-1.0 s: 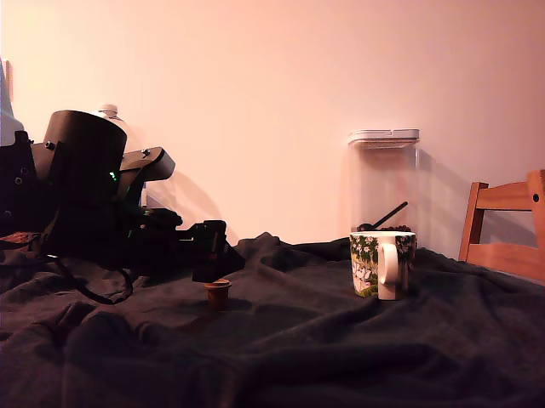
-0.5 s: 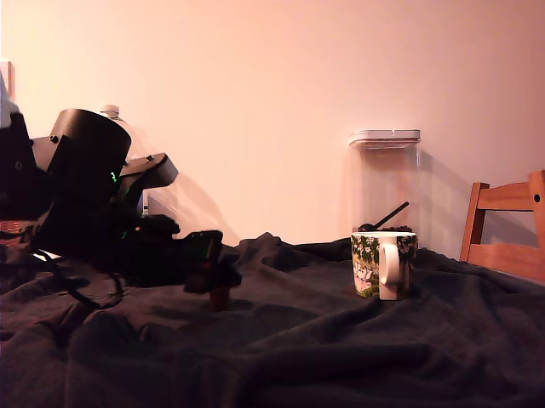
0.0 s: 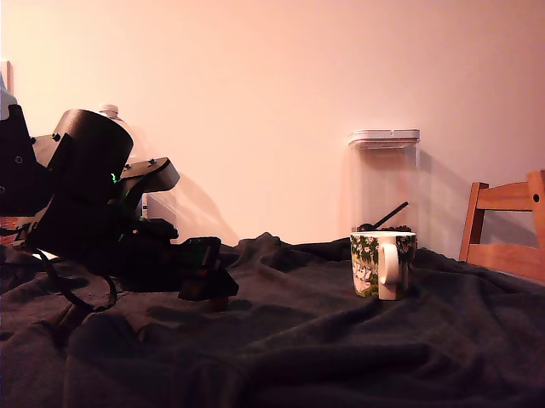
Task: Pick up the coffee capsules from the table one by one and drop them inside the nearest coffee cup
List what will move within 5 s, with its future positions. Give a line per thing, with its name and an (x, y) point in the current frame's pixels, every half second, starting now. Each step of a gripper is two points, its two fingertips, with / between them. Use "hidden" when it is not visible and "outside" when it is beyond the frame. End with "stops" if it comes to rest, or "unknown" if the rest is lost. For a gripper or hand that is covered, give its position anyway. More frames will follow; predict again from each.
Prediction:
brown coffee capsule: (218, 295) (218, 295) (218, 295) (218, 295) (218, 295) (217, 284) (220, 249) (227, 201) (244, 158) (266, 130) (287, 122)
gripper: (200, 287)/(235, 289) (202, 288)/(236, 291) (211, 302)/(245, 305) (216, 303)/(243, 305) (220, 304)/(235, 304) (215, 299)/(230, 301) (219, 259)/(234, 260) (240, 196)/(251, 195) (243, 184)/(253, 182) (276, 133)/(286, 131) (289, 157)/(299, 155)

